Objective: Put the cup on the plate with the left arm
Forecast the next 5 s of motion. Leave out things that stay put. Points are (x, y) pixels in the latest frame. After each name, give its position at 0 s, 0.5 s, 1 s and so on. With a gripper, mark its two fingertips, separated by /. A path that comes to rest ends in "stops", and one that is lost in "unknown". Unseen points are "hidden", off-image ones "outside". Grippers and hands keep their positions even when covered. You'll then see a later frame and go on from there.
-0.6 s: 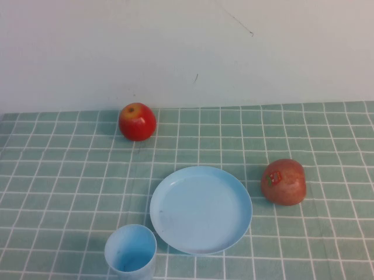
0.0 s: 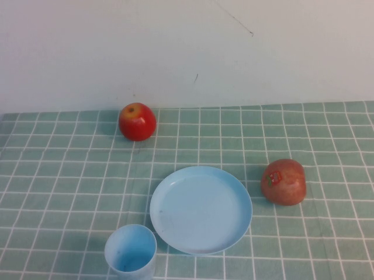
light blue cup: (131, 254) (131, 254) (131, 254) (131, 254) (131, 254) (131, 254) (131, 254) (131, 254) (144, 231) (161, 203) (178, 176)
robot's left gripper: outside outside outside outside outside outside (23, 277)/(23, 277) (59, 238)/(88, 238) (94, 245)/(120, 251) (117, 229)/(118, 229) (161, 172)/(162, 172)

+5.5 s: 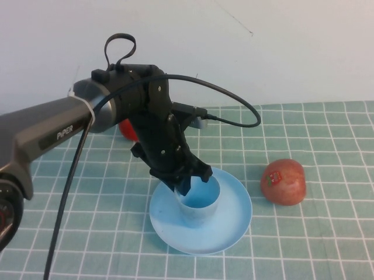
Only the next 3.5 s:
robot's left gripper: (183, 195)/(187, 197) (169, 146)/(173, 147) (127, 134)/(128, 134) (82, 116)/(82, 117) outside outside stops

